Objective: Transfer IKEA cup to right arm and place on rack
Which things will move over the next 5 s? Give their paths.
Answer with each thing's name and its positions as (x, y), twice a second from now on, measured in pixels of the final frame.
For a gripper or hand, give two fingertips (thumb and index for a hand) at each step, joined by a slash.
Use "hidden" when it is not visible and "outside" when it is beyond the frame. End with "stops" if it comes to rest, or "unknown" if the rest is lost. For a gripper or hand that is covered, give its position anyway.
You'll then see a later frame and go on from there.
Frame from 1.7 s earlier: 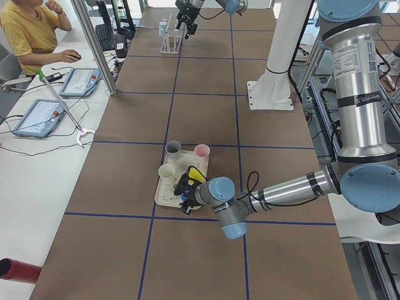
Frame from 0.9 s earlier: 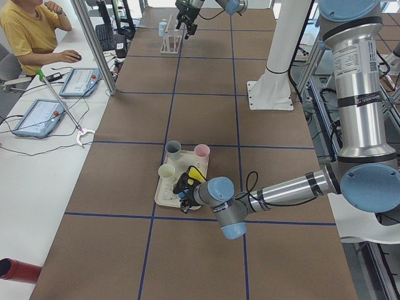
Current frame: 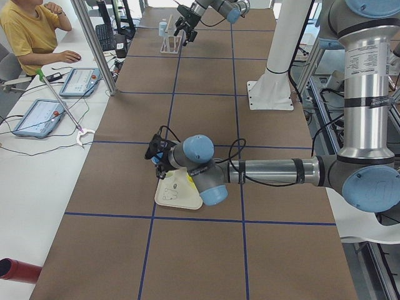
light blue cup: (159, 157) (168, 111) (177, 64) (183, 49) (186, 47) (190, 46) (192, 46) stops
hand on the left: (46, 7)/(44, 5) (46, 8)/(43, 5) (46, 8)/(43, 6) (46, 8)/(43, 6) (46, 8)/(43, 6) (46, 8)/(43, 6) (55, 13)/(54, 11) (67, 18)/(68, 18) (78, 24)/(81, 25) (89, 26)/(93, 26) (94, 28)/(99, 27)
robot's left gripper: (158, 168)/(158, 167) (165, 107)/(165, 106) (181, 65)/(181, 65) (188, 56)/(188, 55) (191, 53)/(191, 53) (192, 55)/(192, 54) (194, 55)/(194, 55) stops
robot's right gripper: (184, 45)/(175, 36) (190, 54)/(180, 46) (198, 55)/(186, 49) (204, 54)/(191, 48) (206, 55)/(193, 48) stops

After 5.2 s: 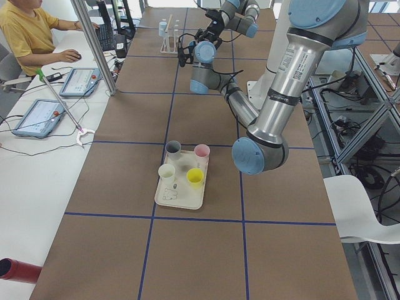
light blue cup: (194, 47) (194, 47) (194, 47) (194, 47) (189, 44) (180, 38) (173, 28) (167, 14) (170, 6) (173, 11) (176, 17)
robot's left gripper: (196, 56)/(196, 56) (196, 56)/(196, 56) (196, 57)/(196, 54) (195, 65)/(195, 47) (189, 77)/(191, 59) (182, 98)/(187, 80) (178, 104)/(185, 87) stops
robot's right gripper: (205, 54)/(194, 48) (205, 54)/(195, 49) (204, 54)/(195, 49) (204, 54)/(195, 49) (200, 53)/(191, 48) (188, 45)/(180, 39) (177, 30)/(169, 24) (171, 14)/(163, 9) (175, 2)/(167, 0) (178, 9)/(170, 8) (181, 14)/(174, 13)

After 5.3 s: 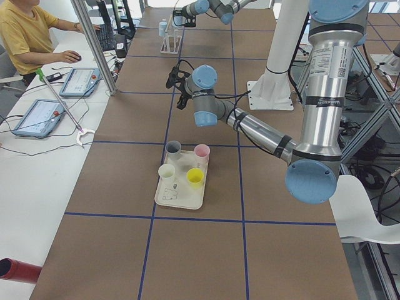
light blue cup: (177, 21) (177, 22) (177, 23) (177, 27) (177, 31) stops
robot's left gripper: (179, 104)/(186, 87) (179, 103)/(186, 87) (179, 104)/(186, 87) (179, 104)/(186, 87) (179, 104)/(186, 87) (175, 119)/(184, 103) (165, 151)/(176, 137) (166, 176)/(177, 161) (176, 188)/(186, 172) (184, 190)/(193, 174) (187, 189)/(196, 175)
robot's right gripper: (181, 15)/(174, 15) (181, 17)/(174, 17) (181, 18)/(174, 18) (182, 19)/(172, 19) (180, 19)/(170, 19) (182, 26)/(171, 19) (186, 35)/(176, 24) (191, 43)/(183, 33) (193, 45)/(185, 36) stops

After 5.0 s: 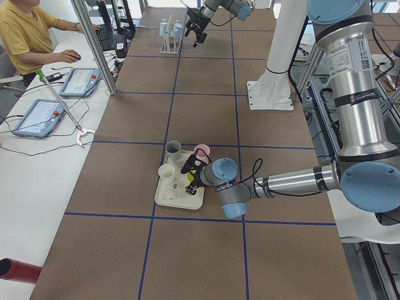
yellow cup: (195, 178) (195, 178) (195, 177) (194, 177) hidden hidden hidden hidden (193, 43) (194, 44) (196, 46)
robot's left gripper: (187, 189)/(195, 175) (189, 184)/(192, 179) (189, 183)/(191, 180) (190, 182)/(191, 181) (189, 179)/(190, 178) (184, 140)/(184, 139) (181, 87)/(181, 86) (188, 52)/(188, 52) (194, 51)/(194, 50) (196, 53)/(196, 53) (195, 56)/(195, 55)
robot's right gripper: (194, 46)/(186, 37) (194, 47)/(186, 37) (194, 47)/(186, 37) (194, 47)/(186, 37) (194, 48)/(186, 38) (192, 55)/(183, 46) (195, 60)/(186, 53) (203, 61)/(191, 55) (207, 58)/(195, 52) stops

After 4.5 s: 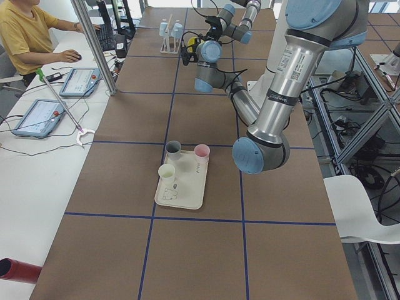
robot's left gripper: (196, 53)/(196, 53) (195, 56)/(195, 55) (198, 56)/(198, 55) (201, 56)/(201, 56) (202, 57)/(202, 56) (201, 57)/(201, 57) (201, 58)/(200, 58) (200, 58)/(200, 57) (200, 58)/(200, 57) (200, 57)/(200, 57) (199, 61)/(199, 50)

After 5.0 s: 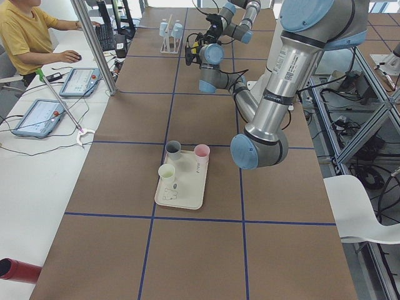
yellow cup: (198, 49) (189, 43) (180, 37) (173, 31) (173, 23) (174, 15) (175, 10) (175, 13) (176, 15) stops
robot's left gripper: (199, 61)/(199, 50) (194, 73)/(194, 55) (188, 86)/(190, 69) stops
robot's right gripper: (206, 55)/(196, 50) (200, 54)/(190, 49) (187, 49)/(179, 41) (176, 35)/(168, 27) (172, 13)/(163, 8) (177, 6)/(169, 4) (179, 10)/(171, 9) (179, 12)/(171, 11) (179, 12)/(171, 11) (182, 13)/(174, 12) (182, 14)/(174, 13)

